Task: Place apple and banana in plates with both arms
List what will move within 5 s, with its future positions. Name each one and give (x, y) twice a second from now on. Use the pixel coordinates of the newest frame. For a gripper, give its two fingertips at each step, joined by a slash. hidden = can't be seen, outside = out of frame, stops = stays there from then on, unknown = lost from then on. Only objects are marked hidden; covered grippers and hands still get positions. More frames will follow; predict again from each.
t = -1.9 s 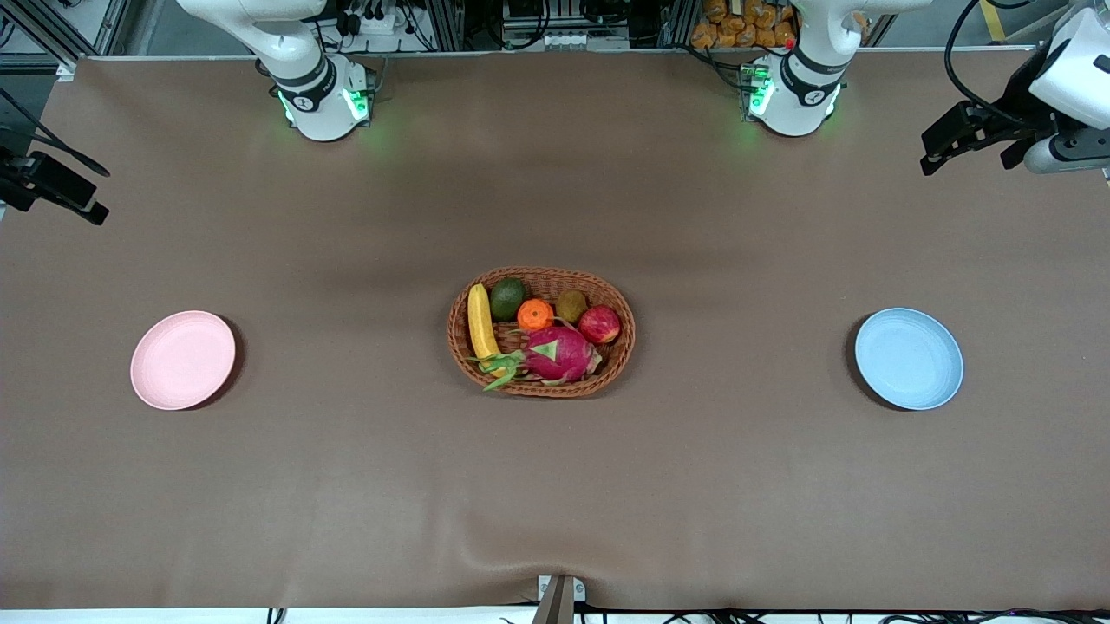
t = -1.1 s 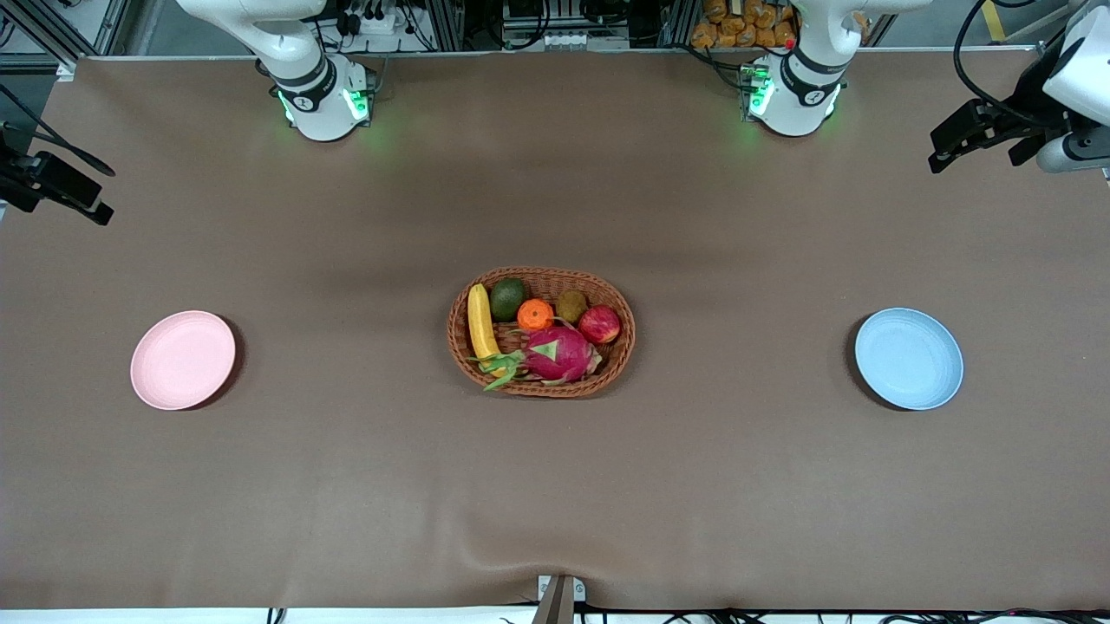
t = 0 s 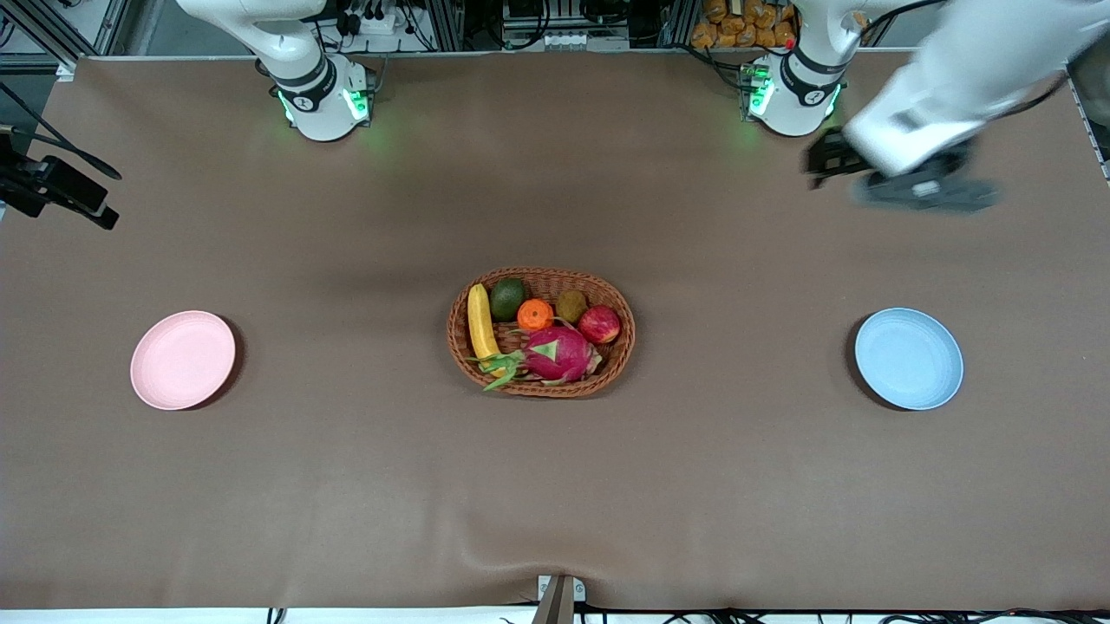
red apple: (598, 324) (598, 324) (598, 324) (598, 324) (598, 324) (598, 324) (595, 324) hidden hidden (896, 341) (921, 341)
robot's left gripper: (819, 183)/(890, 189) (675, 234)/(733, 255) (603, 261)/(648, 289) (590, 296)/(625, 329) (583, 303)/(615, 336) (583, 302)/(613, 333) (584, 306)/(606, 330) (624, 297)/(655, 321) (792, 323)/(834, 339) (892, 334)/(931, 343) (914, 335)/(945, 343)
robot's right gripper: (43, 211)/(111, 222) (43, 212)/(112, 223) (43, 211)/(111, 223) (45, 210)/(113, 221) (46, 210)/(114, 221) (49, 213)/(117, 224) (49, 213)/(117, 224) (49, 213)/(116, 225) (48, 213)/(115, 225) (73, 223)/(141, 233) (90, 232)/(156, 241)

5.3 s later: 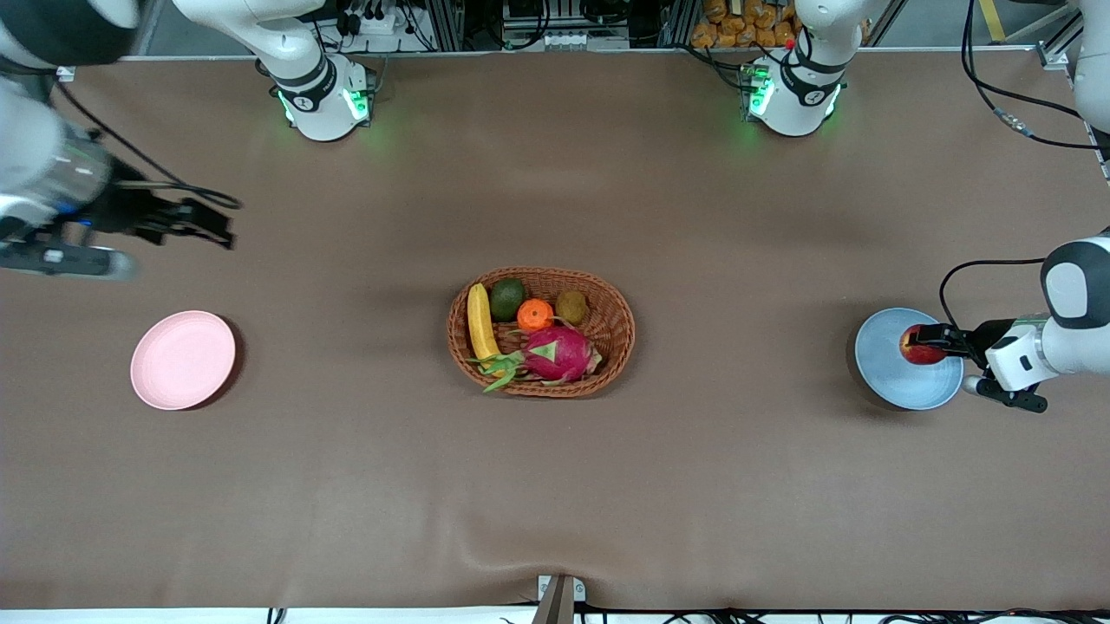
yellow banana: (482, 328) (482, 328) (482, 328) (482, 328) (482, 328) (483, 330) (483, 333) (478, 333) (457, 328) (385, 317) (308, 324)
robot's left gripper: (914, 340)/(944, 350) (904, 345)/(929, 354) (904, 345)/(938, 359) (930, 349)/(968, 368) (913, 338)/(962, 355) (871, 295)/(937, 305) (900, 249)/(977, 255) (906, 203)/(984, 205) (914, 178)/(989, 178) (924, 173)/(999, 172) (924, 172)/(1000, 171)
robot's right gripper: (161, 238)/(225, 243) (318, 255)/(378, 263) (417, 289)/(469, 298) (439, 312)/(484, 319) (447, 317)/(486, 323) (461, 314)/(497, 319) (467, 319)/(494, 323) (466, 317)/(489, 320) (441, 296)/(465, 301) (356, 289)/(383, 295) (224, 303)/(250, 308)

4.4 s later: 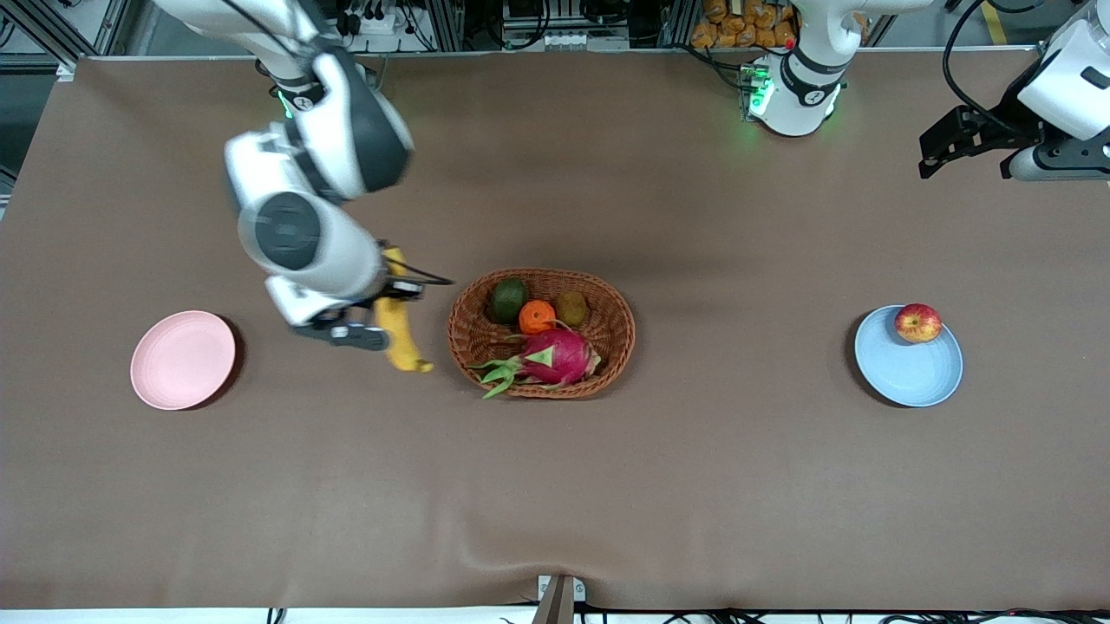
yellow banana: (397, 315) (320, 323) (243, 330) (169, 337) (163, 343) (177, 343) stops
robot's right gripper: (376, 288)/(403, 294) (240, 301)/(267, 307) (158, 306)/(182, 311) (154, 318)/(175, 321) (146, 328)/(167, 329) (160, 329)/(180, 330) (153, 330)/(188, 331) (134, 331)/(176, 331) (85, 327)/(137, 318) (99, 279)/(157, 290) (21, 207)/(86, 222)

